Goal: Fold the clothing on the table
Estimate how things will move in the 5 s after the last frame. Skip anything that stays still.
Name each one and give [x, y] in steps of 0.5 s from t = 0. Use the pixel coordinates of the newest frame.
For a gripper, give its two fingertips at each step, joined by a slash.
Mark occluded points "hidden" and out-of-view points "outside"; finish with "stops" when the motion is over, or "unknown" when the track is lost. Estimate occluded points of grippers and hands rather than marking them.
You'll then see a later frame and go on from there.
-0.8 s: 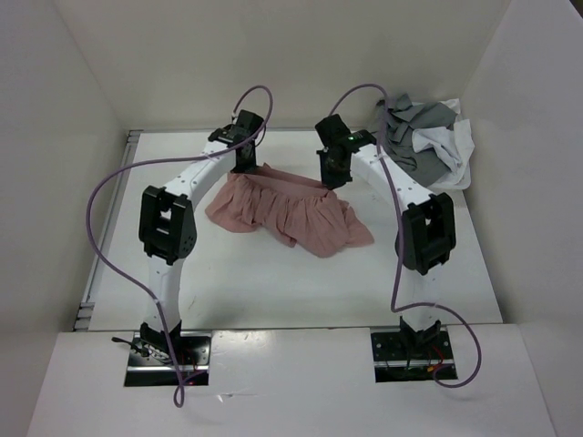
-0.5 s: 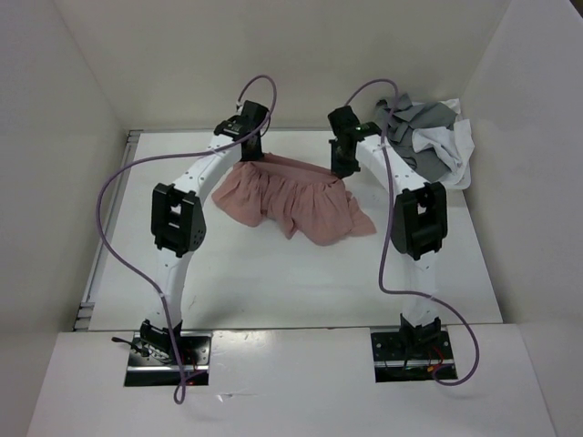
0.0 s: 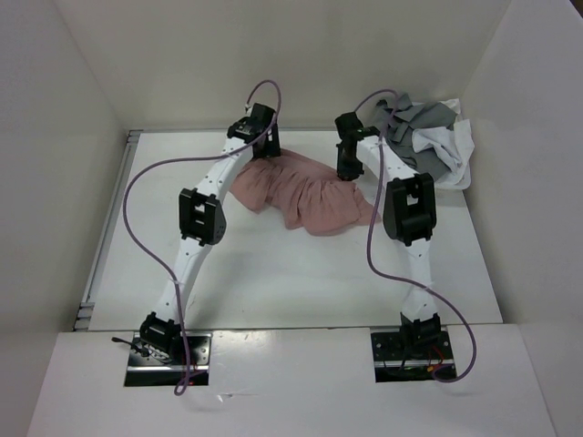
pink pleated skirt: [303, 191] [299, 187] [299, 187] [299, 187] [299, 187] [295, 186] [302, 192] [315, 201] [328, 210] [325, 201] [296, 192]
robot's left gripper: [246, 157]/[271, 155] [251, 126]/[277, 120] [274, 119]/[302, 119] [279, 142]/[308, 146] [268, 149]/[296, 153] [238, 140]/[269, 143] [223, 140]/[255, 142] [220, 142]/[252, 145] [217, 143]/[249, 146] [214, 146]/[247, 148] [210, 145]/[242, 147]
robot's right gripper: [345, 180]/[348, 180] [338, 130]/[353, 132] [337, 164]/[360, 169] [337, 212]/[356, 225] [342, 205]/[358, 222] [330, 197]/[346, 214] [326, 207]/[326, 207] [342, 202]/[342, 202] [368, 224]/[368, 224] [346, 183]/[346, 183] [298, 175]/[298, 175]

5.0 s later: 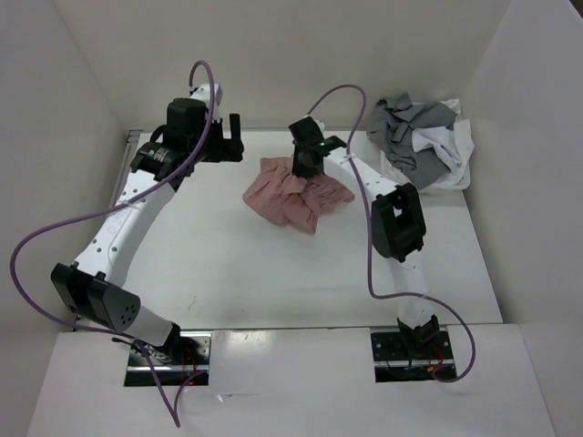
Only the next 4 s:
pink pleated skirt: [296, 192] [282, 193] [279, 192] stops
robot's left gripper: [210, 145]/[242, 147] [208, 148]/[240, 149] [205, 148]/[238, 149] [201, 146]/[234, 147] [202, 148]/[235, 150] [202, 149]/[234, 150] [200, 149]/[233, 149] [185, 145]/[220, 148] [176, 171]/[211, 171]
robot's right gripper: [298, 175]/[298, 175] [245, 194]/[265, 189] [225, 166]/[246, 161] [284, 110]/[284, 110] [290, 165]/[290, 165] [251, 162]/[251, 162] [266, 126]/[266, 126] [338, 86]/[343, 86] [391, 182]/[404, 182]

